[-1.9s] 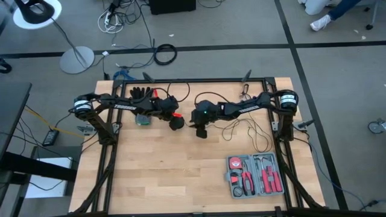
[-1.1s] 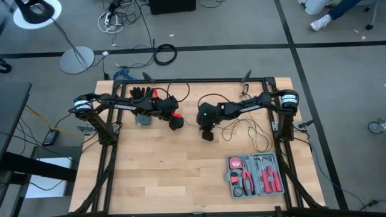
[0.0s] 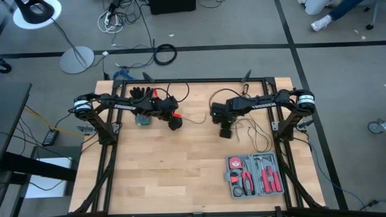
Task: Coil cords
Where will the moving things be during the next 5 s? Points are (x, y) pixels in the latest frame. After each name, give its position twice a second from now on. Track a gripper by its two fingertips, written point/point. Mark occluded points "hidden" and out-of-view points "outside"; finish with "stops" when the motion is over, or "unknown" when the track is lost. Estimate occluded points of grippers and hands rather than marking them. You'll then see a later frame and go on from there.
robot's right gripper: (226, 127)/(226, 125) (189, 120)/(189, 116) (185, 119)/(186, 117) (214, 125)/(214, 125) (233, 127)/(233, 126) (188, 114)/(189, 110) (191, 118)/(191, 117) (225, 131)/(225, 131) (246, 131)/(246, 130) (190, 115)/(190, 112) (187, 116)/(187, 113)

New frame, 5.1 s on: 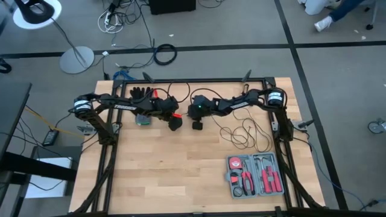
robot's right gripper: (188, 116)/(188, 113) (217, 125)/(217, 124) (195, 112)/(195, 111) (184, 116)/(184, 110) (195, 118)/(195, 118) (209, 116)/(209, 116) (211, 108)/(211, 108) (188, 113)/(189, 109) (188, 115)/(188, 112) (207, 120)/(207, 120) (247, 126)/(247, 126)

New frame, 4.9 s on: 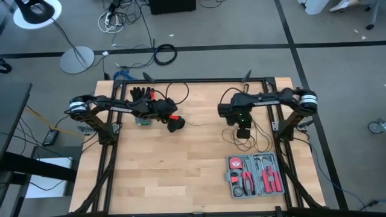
robot's left gripper: (173, 113)/(178, 120) (173, 113)/(178, 120) (174, 112)/(179, 119) (175, 106)/(179, 114) (171, 113)/(175, 122) (163, 119)/(165, 128) (157, 119)/(158, 129) (152, 120)/(152, 130) stops
robot's right gripper: (246, 128)/(246, 128) (214, 123)/(215, 121) (197, 121)/(198, 116) (210, 121)/(211, 116) (224, 125)/(225, 121) (229, 127)/(230, 123) (234, 128)/(234, 123) (234, 127)/(234, 123) (233, 127)/(234, 122) (233, 125)/(234, 120) (235, 125)/(236, 120)

